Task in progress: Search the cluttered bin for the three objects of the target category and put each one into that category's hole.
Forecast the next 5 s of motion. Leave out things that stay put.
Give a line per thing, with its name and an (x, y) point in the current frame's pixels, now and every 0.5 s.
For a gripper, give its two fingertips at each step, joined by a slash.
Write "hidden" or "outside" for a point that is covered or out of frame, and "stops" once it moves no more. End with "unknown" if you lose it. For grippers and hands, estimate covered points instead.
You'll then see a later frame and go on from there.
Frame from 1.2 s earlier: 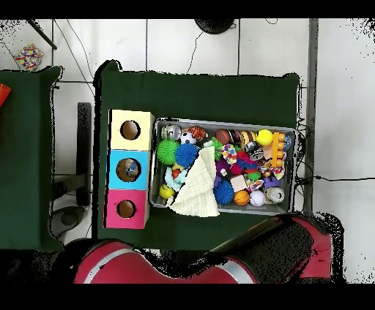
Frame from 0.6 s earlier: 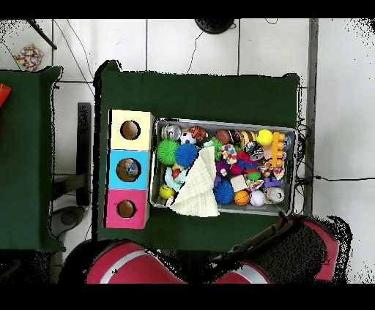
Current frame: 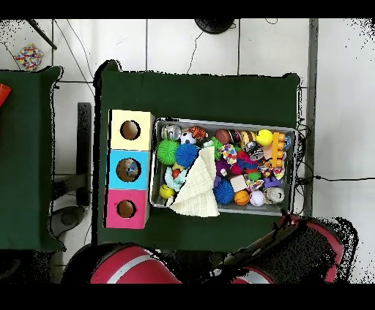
gripper: (277, 219)/(283, 209) (279, 215)/(285, 205) (281, 211)/(287, 201) (284, 210)/(290, 201) (285, 206)/(291, 196) (284, 199)/(289, 189) (282, 194)/(286, 184) (278, 190)/(282, 180) (277, 191)/(280, 181) (281, 195)/(284, 184) (277, 200)/(281, 191)

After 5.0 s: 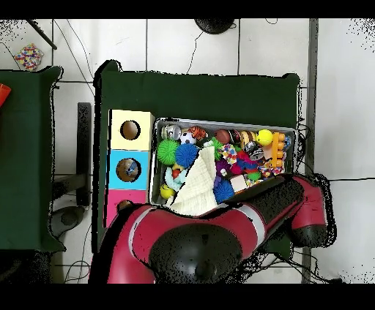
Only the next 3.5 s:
gripper: (277, 200)/(281, 191) (282, 199)/(288, 189) (296, 195)/(304, 186) (300, 190)/(308, 182) (286, 182)/(294, 173) (266, 170)/(273, 160) (269, 159)/(278, 150) (277, 158)/(287, 150)

